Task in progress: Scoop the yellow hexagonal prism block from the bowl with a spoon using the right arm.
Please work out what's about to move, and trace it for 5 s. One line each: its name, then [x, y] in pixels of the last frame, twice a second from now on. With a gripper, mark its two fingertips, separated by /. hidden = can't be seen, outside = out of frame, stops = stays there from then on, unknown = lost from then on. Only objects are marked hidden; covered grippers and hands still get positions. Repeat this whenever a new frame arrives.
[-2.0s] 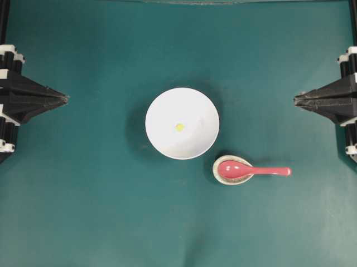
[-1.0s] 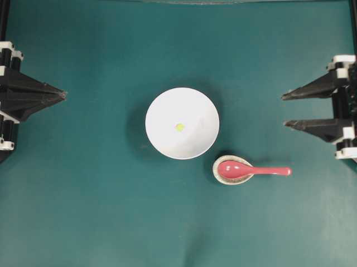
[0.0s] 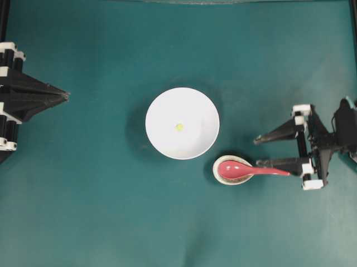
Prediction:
red spoon: [249, 170] [249, 170] [249, 170] [249, 170] [249, 170] [249, 170] [249, 170] [251, 172] [242, 142] [225, 125] [211, 126]
robot's left gripper: [61, 95]/[61, 101] [67, 97]/[67, 103] stops
robot's right gripper: [264, 170]/[259, 134] [263, 186]/[258, 152] [262, 188]/[258, 155] [263, 189]/[259, 157] [264, 185]/[262, 154] [264, 186]/[262, 154] [263, 180]/[262, 161] [267, 181]/[265, 162] [260, 155]/[259, 135] [240, 133]/[241, 113] [226, 132]/[227, 114]

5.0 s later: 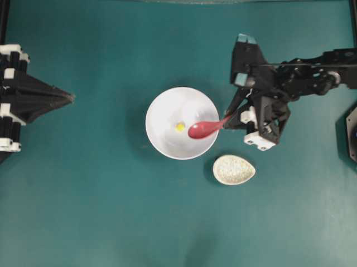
red spoon: [211, 126] [208, 123] [205, 125] [201, 125] [192, 119] [184, 113] [182, 110] [181, 109] [180, 109] [178, 107] [177, 105]
yellow hexagonal block: [180, 127] [180, 127] [180, 127] [178, 126] [170, 119] [162, 114] [160, 112] [160, 112] [159, 112] [157, 110] [156, 107]
robot's right gripper: [226, 132]/[227, 113] [217, 127]/[221, 110] [214, 130]/[218, 113] [207, 130]/[211, 113] [197, 122]/[201, 105] [191, 118]/[195, 100] [189, 115]/[193, 98] [188, 115]/[192, 98] [186, 114]/[190, 97] [184, 112]/[188, 94] [184, 110]/[188, 92]

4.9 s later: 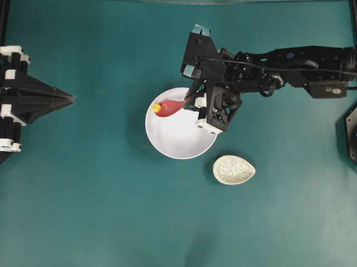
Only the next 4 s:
red spoon: [177, 105] [177, 104] [176, 103] [175, 102] [175, 101] [176, 94] [182, 89] [202, 97] [202, 99]
yellow hexagonal block: [156, 107] [156, 106] [156, 106] [155, 107] [153, 105] [151, 96] [155, 91] [174, 100] [173, 101]
robot's right gripper: [184, 111]/[188, 93] [183, 110]/[188, 92] [182, 108]/[186, 90] [181, 108]/[185, 90] [181, 108]/[185, 90] [183, 105]/[186, 86] [193, 99]/[196, 78] [218, 110]/[219, 86] [219, 112]/[219, 88]

